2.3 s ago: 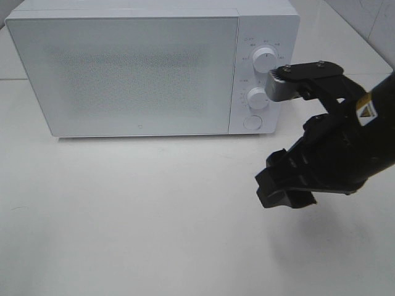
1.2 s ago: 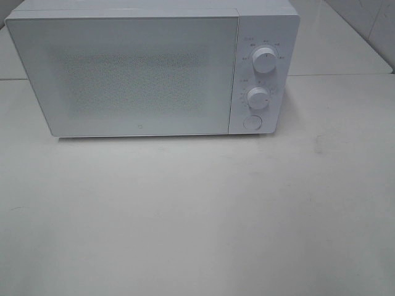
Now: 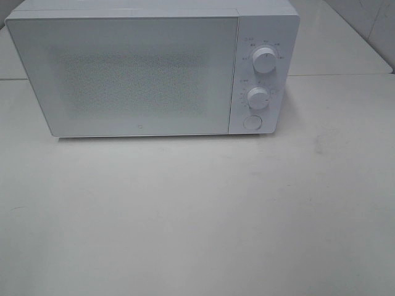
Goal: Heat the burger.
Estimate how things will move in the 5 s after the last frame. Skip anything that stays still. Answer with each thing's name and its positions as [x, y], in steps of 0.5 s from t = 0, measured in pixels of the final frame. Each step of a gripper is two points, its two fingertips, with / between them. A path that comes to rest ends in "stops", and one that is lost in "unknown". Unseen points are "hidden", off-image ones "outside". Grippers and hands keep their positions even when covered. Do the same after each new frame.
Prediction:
black robot gripper: outside outside outside outside outside [372, 126]/[376, 126] [348, 132]/[352, 132] [309, 139]/[314, 139] [292, 140]/[296, 141] [288, 134]/[291, 137] [283, 134]/[284, 138]

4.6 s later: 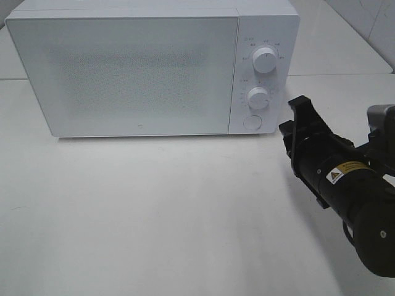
white microwave door: [131, 76] [131, 76] [131, 76] [131, 76] [131, 76] [131, 80] [130, 83] [117, 104] [91, 124] [83, 128] [83, 128]
black robot gripper: [288, 133]/[290, 136] [282, 134]/[282, 138] [271, 129]/[271, 133] [260, 123]/[260, 126] [255, 121]/[255, 125] [254, 121]/[254, 124] [252, 120]/[252, 124] [252, 120]/[252, 123] [252, 118]/[252, 122] [256, 123]/[256, 127] [255, 134]/[256, 138]

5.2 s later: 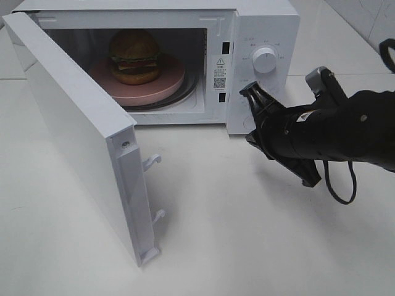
black robot gripper: [249, 134]/[251, 138] [242, 154]/[246, 156] [270, 153]/[275, 155] [272, 139]/[276, 169] [267, 113]/[270, 147] [231, 105]/[236, 146] [196, 94]/[200, 131] [169, 87]/[173, 120] [158, 86]/[160, 116] [149, 87]/[150, 111] [145, 93]/[146, 105]

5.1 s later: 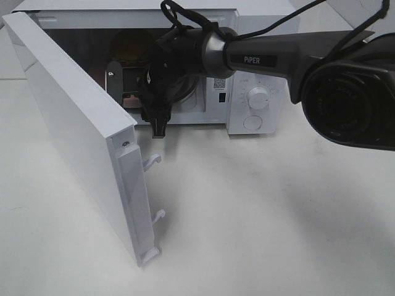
pink plate: [136, 80] [140, 83] [144, 86] [149, 94] [152, 103] [156, 107] [169, 115] [193, 122] [228, 130] [263, 138] [305, 152]
burger: [135, 57] [140, 59] [146, 61] [148, 68] [148, 76] [152, 78] [168, 84] [193, 89] [227, 93] [261, 97] [299, 108]
black robot gripper: [144, 94]/[146, 104] [150, 96]/[152, 105] [156, 98]/[158, 106] [166, 105]/[168, 113] [176, 115]/[179, 123] [185, 120]/[187, 128] [203, 128]/[206, 136] [228, 139]/[232, 149] [260, 156]/[264, 168] [292, 172]/[297, 188] [331, 193]/[337, 210]

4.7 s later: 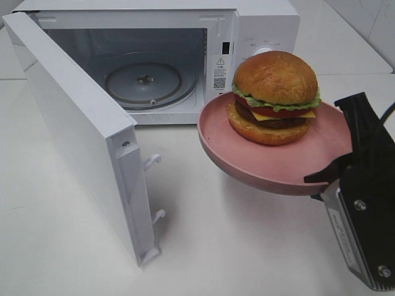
pink plate: [277, 141] [328, 150] [384, 147] [394, 148] [394, 150] hidden [394, 173] [394, 182] stops
burger: [274, 99] [323, 108] [383, 110] hidden hidden hidden [394, 156] [394, 168] stops
black robot gripper: [304, 179]/[310, 195] [331, 193]/[337, 210] outside outside outside [375, 171]/[377, 181] [360, 182]/[361, 191] [354, 192]/[355, 203] [352, 181]/[351, 201] [358, 159]/[356, 187] outside

